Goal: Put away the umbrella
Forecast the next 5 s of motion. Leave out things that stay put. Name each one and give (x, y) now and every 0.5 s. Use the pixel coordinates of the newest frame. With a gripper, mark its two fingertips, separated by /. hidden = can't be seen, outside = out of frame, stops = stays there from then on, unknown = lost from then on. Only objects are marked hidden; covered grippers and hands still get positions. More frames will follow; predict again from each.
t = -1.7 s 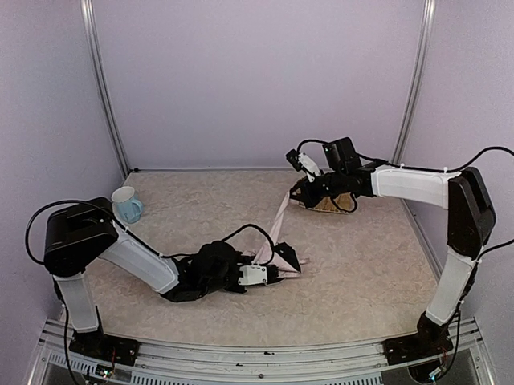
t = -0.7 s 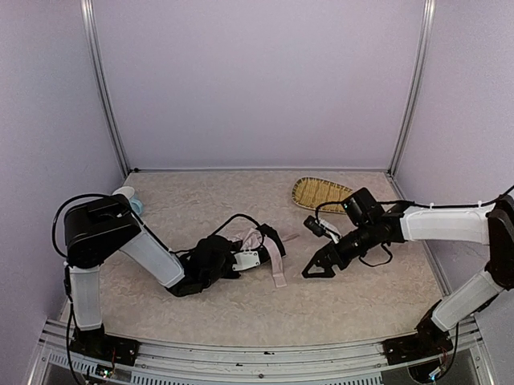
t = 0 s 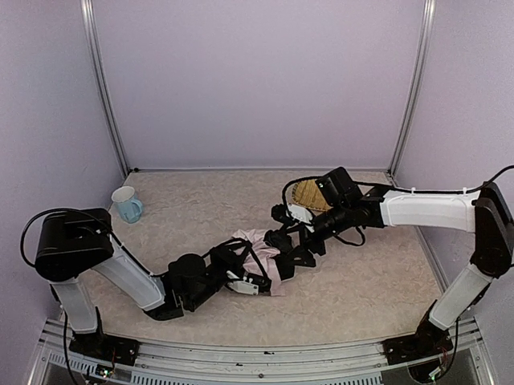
pink and black folding umbrella: (265, 253) (265, 251) (266, 254) (268, 264) (269, 267) (267, 265) (263, 264) (264, 264) (269, 262) (275, 261) (279, 260)
robot's left gripper: (249, 243)/(249, 251) (252, 243)/(252, 250) (253, 241)/(253, 248) (250, 259)/(249, 266) (253, 261)/(253, 269) (252, 253)/(254, 273) (241, 228)/(247, 260) (251, 252)/(254, 277) (263, 246)/(268, 266) (257, 251)/(263, 273) (261, 253)/(265, 278)
robot's right gripper: (282, 262)/(282, 232) (271, 268)/(270, 243) (271, 264)/(270, 241) (294, 246)/(298, 217) (263, 272)/(265, 247) (261, 273)/(263, 256) (261, 272)/(262, 258) (263, 272)/(264, 257) (273, 267)/(275, 252) stops

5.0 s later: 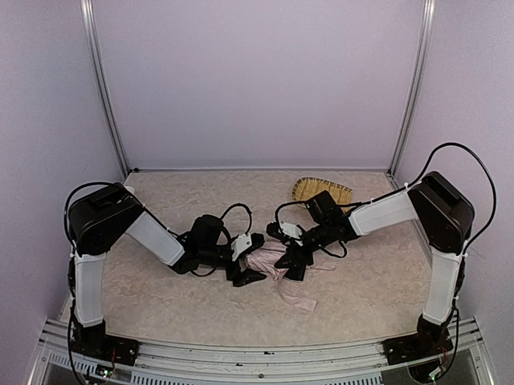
pink and black folding umbrella: (279, 260) (279, 259) (283, 256) (286, 253) (286, 252) (286, 251) (287, 249) (289, 244) (282, 234) (278, 196) (288, 191)
robot's left gripper: (260, 252)/(265, 277) (265, 251)/(269, 275) (268, 256)/(270, 263) (270, 252)/(271, 260) (269, 251)/(271, 258) (268, 250)/(270, 257) (268, 251)/(270, 258) (270, 248)/(272, 255) (266, 240)/(270, 244) (260, 203)/(264, 207) (276, 196)/(278, 203)
robot's right gripper: (276, 266)/(276, 251) (276, 266)/(276, 252) (277, 265)/(278, 249) (292, 236)/(304, 210) (296, 304)/(308, 291) (294, 298)/(294, 298) (288, 201)/(288, 201) (292, 201)/(292, 201) (303, 284)/(303, 284) (299, 278)/(299, 278) (290, 243)/(290, 243)

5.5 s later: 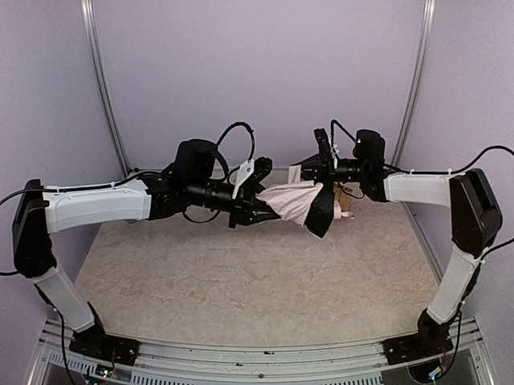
pink and black folding umbrella: (302, 205) (306, 249) (300, 282) (298, 282) (297, 281) (295, 281) (295, 283) (295, 280) (296, 278) (296, 276) (291, 271)
robot's left gripper: (281, 207)/(282, 216) (287, 247)/(287, 254) (282, 275)/(281, 278) (278, 274)/(277, 276) (271, 270)/(269, 281) (266, 240)/(264, 256) (279, 259)/(279, 273) (277, 274)/(274, 288) (275, 273)/(278, 287) (275, 273)/(277, 281) (269, 265)/(270, 273)
robot's right gripper: (292, 170)/(292, 170) (290, 220)/(290, 220) (287, 267)/(287, 267) (281, 270)/(281, 270) (277, 275)/(277, 275) (276, 281)/(276, 281) (275, 286)/(275, 286) (277, 294)/(277, 294) (279, 293)/(279, 293) (282, 300)/(280, 285) (305, 250)/(314, 221)

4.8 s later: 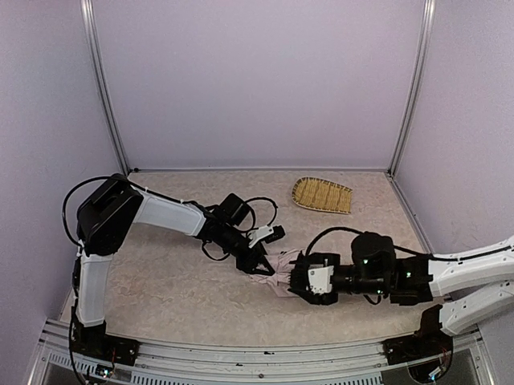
pink and black folding umbrella: (292, 272) (290, 269) (287, 266) (285, 264) (283, 261) (282, 258) (282, 253) (283, 245) (283, 244) (288, 243) (292, 239)
robot's left gripper: (269, 265)/(271, 273) (267, 264)/(267, 272) (267, 265)/(267, 272) (268, 265)/(267, 272) (265, 262)/(263, 268) (266, 253)/(265, 264) (242, 206)/(248, 226) (256, 236)/(265, 250) (254, 256)/(260, 264) (264, 268)/(264, 268) (270, 260)/(270, 260)
robot's right gripper: (290, 288)/(291, 263) (288, 271)/(290, 235) (282, 280)/(279, 249) (276, 278)/(271, 249) (271, 269)/(268, 251) (271, 268)/(270, 251) (273, 262)/(274, 248) (278, 249)/(282, 236) (278, 247)/(281, 236) (280, 245)/(284, 237) (287, 234)/(291, 233)

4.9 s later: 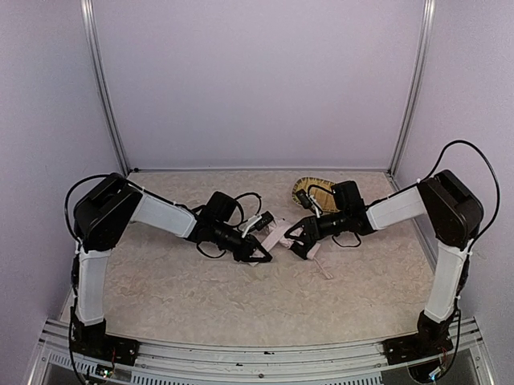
pink and black folding umbrella: (292, 239) (294, 240) (298, 217) (292, 219) (287, 223) (285, 225) (284, 225) (286, 225) (289, 208) (286, 186) (282, 173)
robot's left gripper: (270, 260)/(270, 260) (276, 259)/(278, 262) (247, 260)/(250, 269) (245, 184)/(256, 225) (261, 195)/(259, 238) (272, 201)/(266, 238) (275, 215)/(270, 233) (276, 218)/(273, 229) (275, 202)/(277, 213) (269, 182)/(273, 193) (267, 170)/(271, 181)
robot's right gripper: (287, 234)/(291, 233) (290, 235)/(295, 236) (295, 215)/(299, 211) (294, 213)/(296, 205) (284, 227)/(283, 218) (280, 231)/(277, 221) (280, 230)/(277, 220) (281, 231)/(279, 221) (298, 203)/(304, 180) (311, 212)/(318, 193) (295, 212)/(299, 196)

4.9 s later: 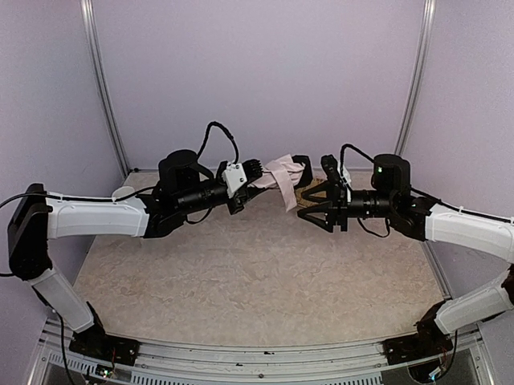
pink and black folding umbrella: (283, 174) (281, 169) (280, 164) (280, 164) (276, 155) (280, 142) (289, 143) (292, 145) (284, 158) (269, 176) (275, 195)
robot's left gripper: (267, 172)/(271, 183) (269, 171)/(273, 183) (269, 166)/(273, 173) (264, 161)/(266, 162) (257, 158)/(255, 156) (263, 150)/(259, 148) (275, 146)/(270, 144) (279, 152)/(276, 151) (269, 159)/(266, 159) (247, 174)/(248, 172) (257, 199)/(260, 197)
robot's right gripper: (299, 213)/(303, 196) (290, 209)/(290, 204) (286, 175)/(286, 175) (279, 197)/(279, 197) (269, 196)/(269, 196) (274, 168)/(274, 168) (283, 152)/(283, 152) (289, 157)/(290, 154) (293, 159)/(300, 146) (334, 173)/(351, 159) (276, 238)/(282, 199)

